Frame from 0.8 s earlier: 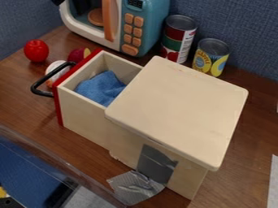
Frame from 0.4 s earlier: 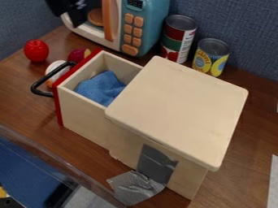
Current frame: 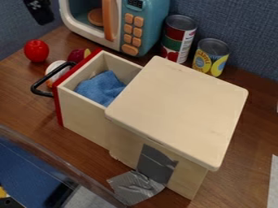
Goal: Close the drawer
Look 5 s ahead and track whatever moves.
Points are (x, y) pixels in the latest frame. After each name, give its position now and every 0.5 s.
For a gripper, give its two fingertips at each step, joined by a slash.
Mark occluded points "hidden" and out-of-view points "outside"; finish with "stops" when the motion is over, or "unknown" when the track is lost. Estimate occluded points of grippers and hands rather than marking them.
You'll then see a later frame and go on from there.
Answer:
wooden drawer with red front: (108, 97) (108, 97) (108, 97) (108, 97) (108, 97) (115, 101) (129, 108) (149, 118) (160, 122) (165, 125) (165, 125)
white and orange toy sushi: (57, 75) (57, 75) (57, 75) (57, 75) (58, 76) (68, 81) (81, 87) (94, 95) (98, 101) (96, 105) (80, 105)
black robot gripper: (46, 24)/(66, 0) (41, 38)/(61, 21) (36, 64)/(60, 51) (33, 75)/(55, 59) (34, 84)/(54, 66) (44, 89)/(64, 69) (57, 94)/(77, 74) (73, 103)/(92, 83) (73, 112)/(92, 91) (69, 118)/(89, 96) outside

